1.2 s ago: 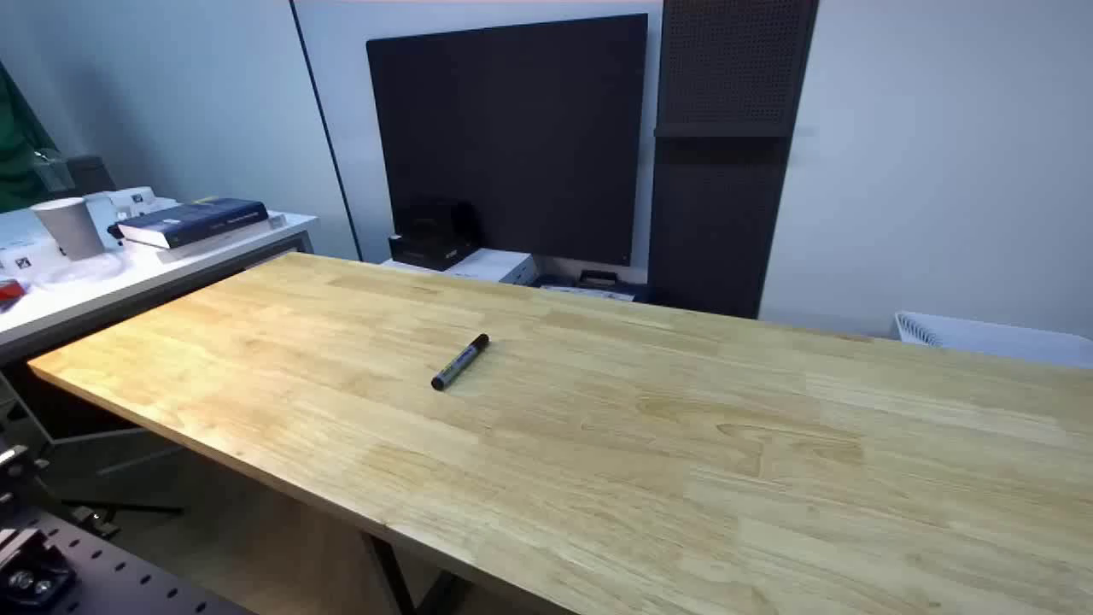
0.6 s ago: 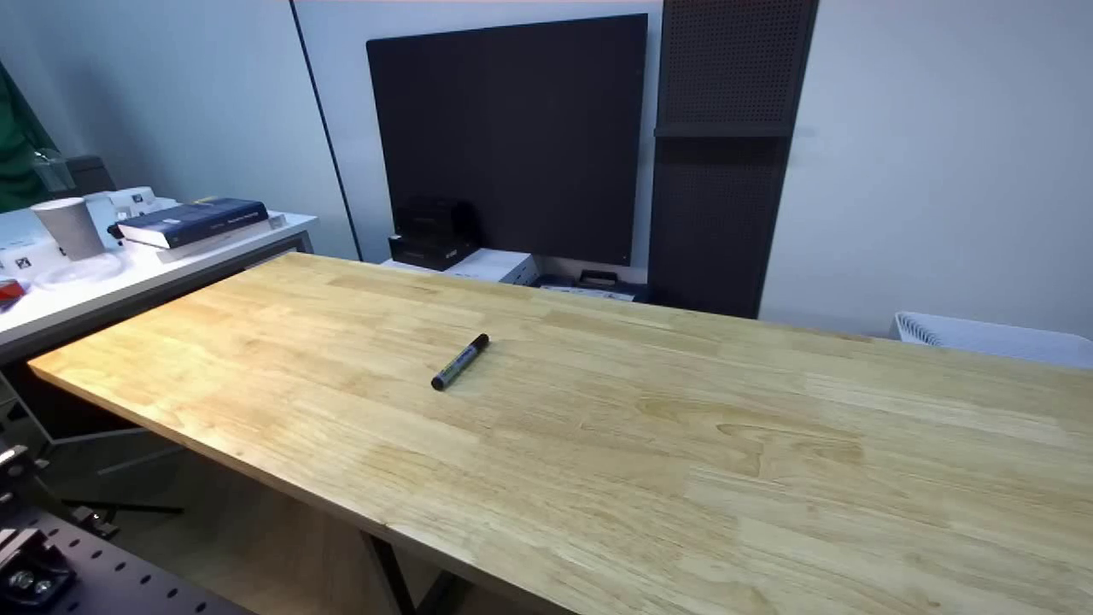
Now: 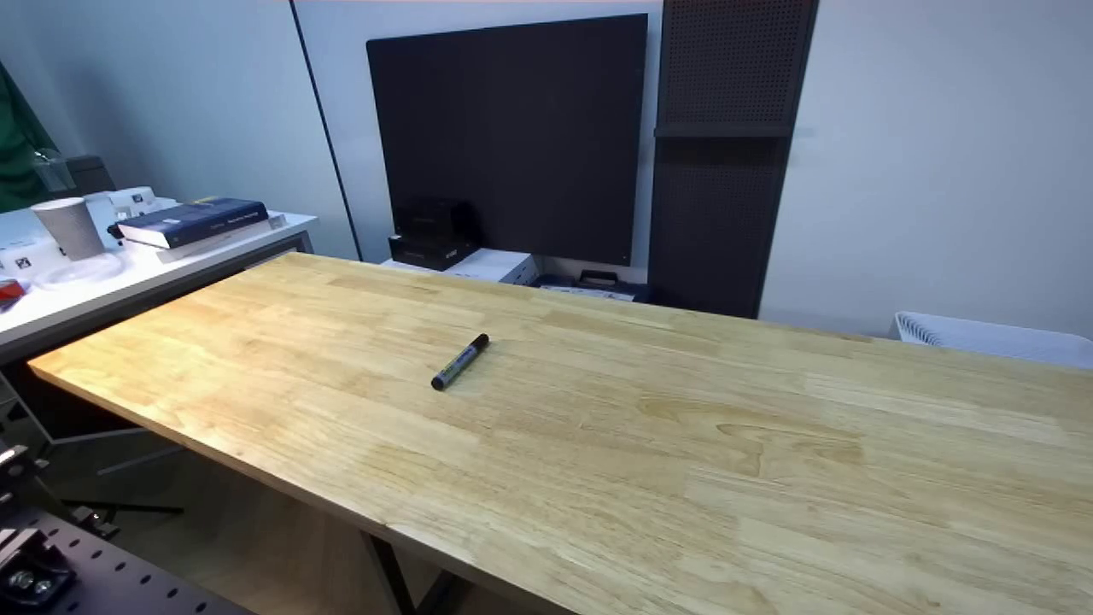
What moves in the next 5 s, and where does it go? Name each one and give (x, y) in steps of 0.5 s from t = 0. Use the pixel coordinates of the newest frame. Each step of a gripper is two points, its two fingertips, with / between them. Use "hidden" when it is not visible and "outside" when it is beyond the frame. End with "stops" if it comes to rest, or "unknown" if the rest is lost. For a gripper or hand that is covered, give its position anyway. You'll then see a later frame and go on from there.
black and grey marker pen: (459, 360) (459, 360) (459, 360) (459, 360) (459, 360) (459, 360) (459, 360) (459, 360) (459, 358) (472, 351) (536, 344)
gripper: outside (558, 107)/(477, 117) (520, 230)/(471, 220) (514, 242)/(464, 232) (472, 319)/(414, 305) (509, 363)/(451, 358) (497, 344)/(445, 340) (485, 355)/(444, 348) (474, 362)/(458, 359) (476, 345)/(466, 342) (530, 308)/(518, 306)

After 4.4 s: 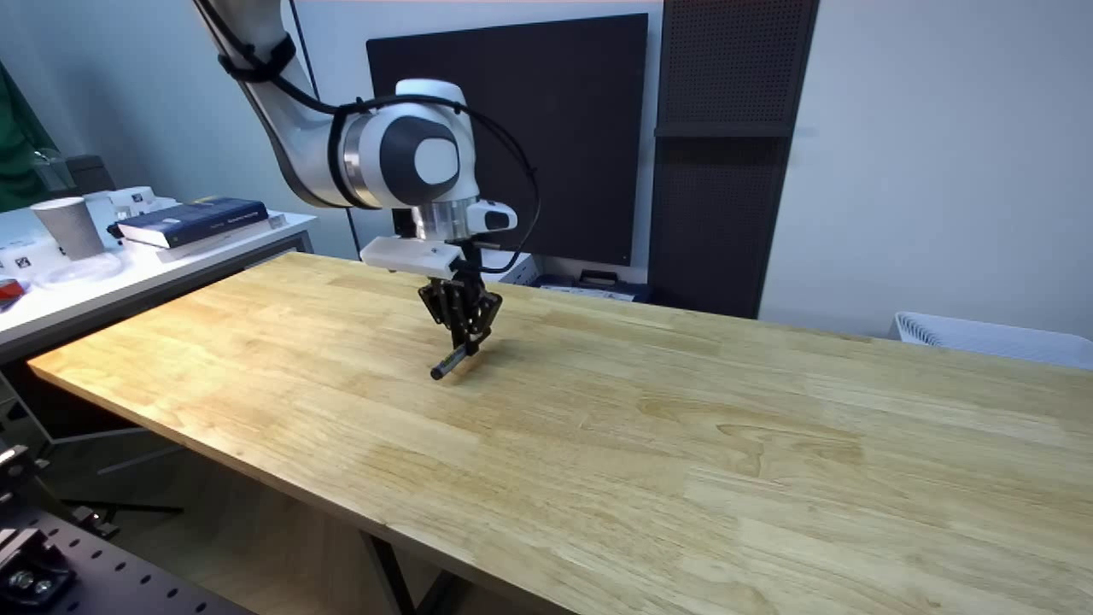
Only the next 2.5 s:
black and grey marker pen: (459, 352) (523, 345) (587, 338) (667, 390) (691, 403) (680, 398)
gripper: (472, 353)/(462, 351) (516, 310)/(505, 308) (599, 340)/(583, 338) (683, 392)/(665, 392) (700, 401)/(685, 401) (700, 396)/(663, 393)

